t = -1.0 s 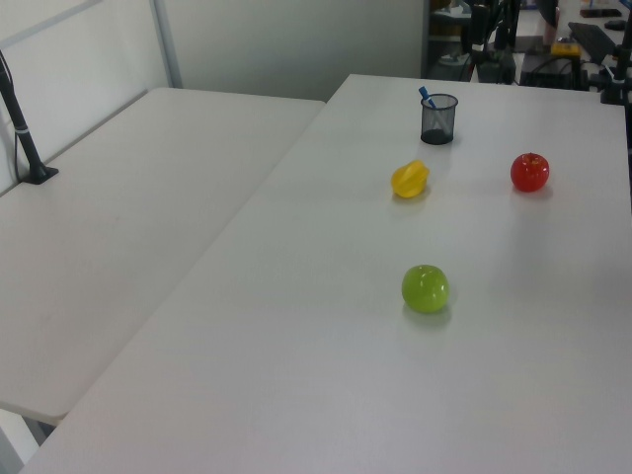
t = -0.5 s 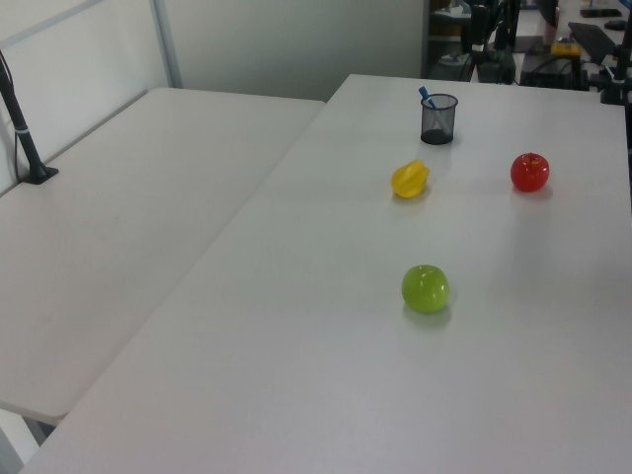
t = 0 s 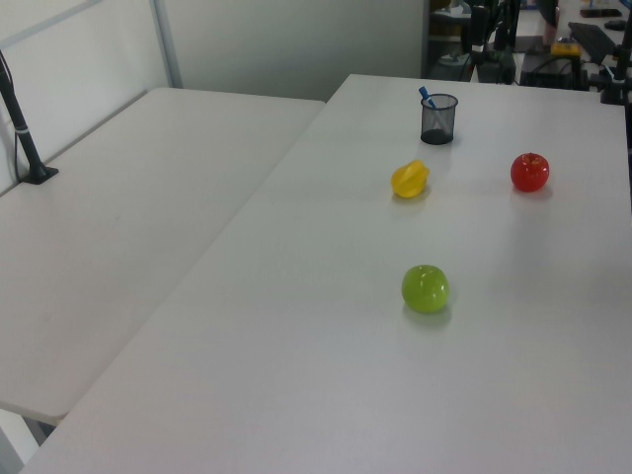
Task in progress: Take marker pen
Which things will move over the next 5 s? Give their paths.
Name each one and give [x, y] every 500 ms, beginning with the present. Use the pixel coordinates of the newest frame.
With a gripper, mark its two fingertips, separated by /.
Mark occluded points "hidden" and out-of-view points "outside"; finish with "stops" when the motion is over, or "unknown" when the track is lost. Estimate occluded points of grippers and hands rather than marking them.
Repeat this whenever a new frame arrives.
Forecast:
blue and white marker pen: [434, 113] [434, 113] [434, 113] [434, 113] [434, 113] [434, 113] [434, 113] [435, 113] [436, 111] [435, 105] [433, 56]
gripper: [498, 49]/[477, 63] [490, 46]/[469, 60] [453, 70]/[432, 84] [430, 79]/[407, 92] [428, 72]/[404, 83] [435, 74]/[412, 85] [440, 76]/[420, 88] [431, 88]/[420, 95] [426, 90]/[422, 92] [425, 82]/[421, 85] [425, 32]/[420, 34]

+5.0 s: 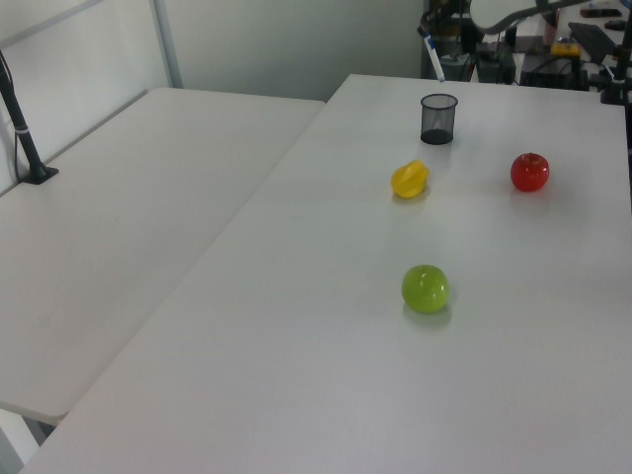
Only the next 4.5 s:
blue and white marker pen: [433, 55] [429, 43] [450, 75] [467, 126] [472, 167] [466, 202] [460, 227] [457, 232] stops
gripper: [425, 30]/[420, 33] [422, 15]/[418, 17] [436, 49]/[432, 51] [442, 109]/[439, 111] [445, 150]/[443, 153] [443, 188]/[441, 191] [431, 216]/[429, 220] [429, 203]/[419, 221] [451, 131]/[435, 149] [487, 79]/[469, 94]

